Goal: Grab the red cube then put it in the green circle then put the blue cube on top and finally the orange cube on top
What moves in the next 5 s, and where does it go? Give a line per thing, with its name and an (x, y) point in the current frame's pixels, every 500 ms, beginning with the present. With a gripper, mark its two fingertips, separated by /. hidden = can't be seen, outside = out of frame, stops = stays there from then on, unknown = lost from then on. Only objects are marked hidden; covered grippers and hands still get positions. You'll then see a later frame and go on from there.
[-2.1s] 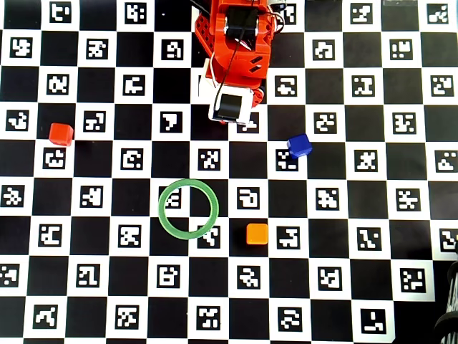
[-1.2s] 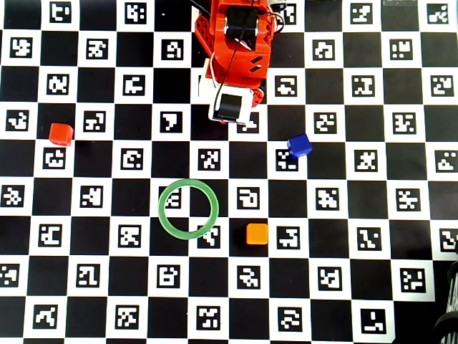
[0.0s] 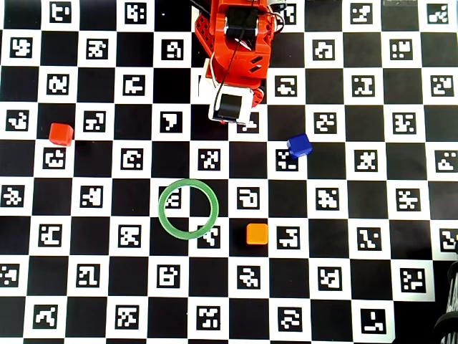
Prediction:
red robot gripper: (223, 122)/(228, 120) (223, 122)/(228, 120) (223, 122)/(228, 120) (223, 122)/(228, 120) (223, 122)/(227, 120) (217, 123)/(219, 118) (207, 124)/(206, 116) (124, 139)/(124, 114) (67, 148)/(70, 116) (54, 154)/(59, 120) (56, 159)/(59, 122)

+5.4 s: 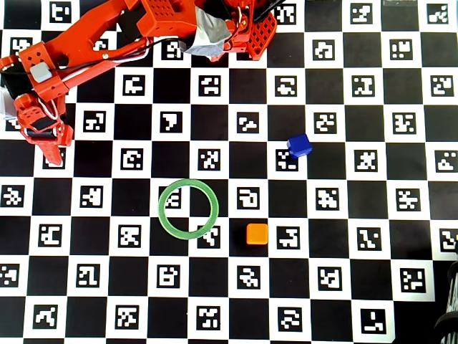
red cube: (62, 134) (62, 134) (62, 134) (63, 133) (63, 127) (63, 123) hidden hidden hidden hidden hidden
red robot gripper: (57, 163)/(60, 124) (54, 168)/(62, 124) (52, 168)/(62, 124) (59, 145)/(63, 124) (60, 140)/(63, 118) (78, 146)/(80, 124) (121, 169)/(122, 148) (165, 192)/(164, 171) (190, 209)/(189, 188) (187, 215)/(187, 195) (187, 219)/(188, 198)

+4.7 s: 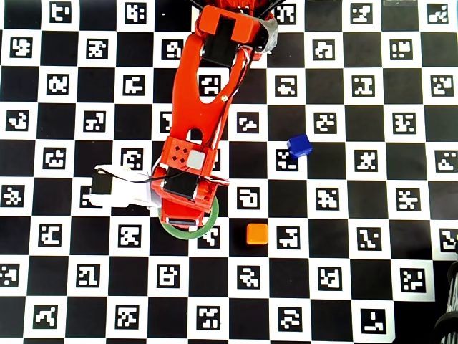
red robot gripper: (185, 218)/(186, 197) (188, 219)/(188, 198) (188, 218)/(188, 197) (187, 217)/(188, 196) (187, 224)/(187, 196) (184, 237)/(187, 193) (193, 224)/(196, 178) (245, 198)/(244, 154) (297, 171)/(293, 129) (312, 167)/(308, 124) (303, 178)/(300, 133)

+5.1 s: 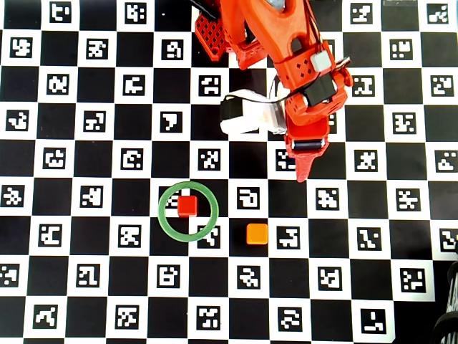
red robot gripper: (301, 181)/(298, 135) (303, 181)/(298, 135) (305, 181)/(298, 135) (307, 180)/(298, 135) (305, 166)/(298, 135) (295, 160)/(291, 140) (259, 184)/(257, 163) (220, 197)/(221, 176) (201, 210)/(203, 188) (186, 219)/(188, 197) (187, 219)/(188, 198)

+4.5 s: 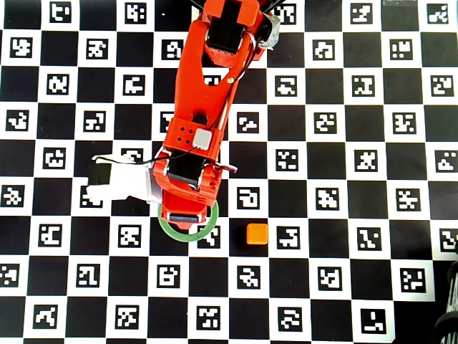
red robot gripper: (186, 219)/(188, 197) (187, 219)/(188, 198) (184, 215)/(185, 193) (184, 215)/(185, 193) (183, 223)/(185, 193) (187, 226)/(190, 191) (210, 237)/(211, 199) (239, 250)/(237, 209) (268, 263)/(263, 219) (263, 267)/(260, 223) (262, 258)/(260, 222)

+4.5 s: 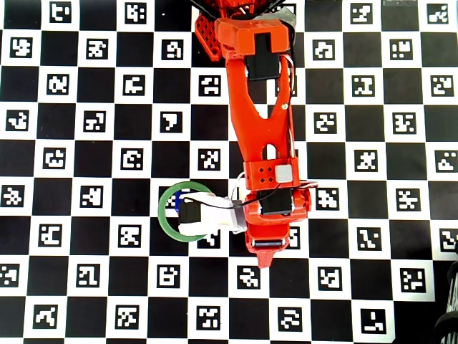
red robot gripper: (263, 267)/(260, 223) (262, 258)/(260, 222) (261, 249)/(259, 221) (260, 241)/(258, 220) (221, 226)/(221, 205) (182, 212)/(184, 190) (185, 213)/(186, 190) (186, 214)/(187, 191) (186, 214)/(188, 192) (186, 225)/(187, 190) (194, 223)/(197, 177)

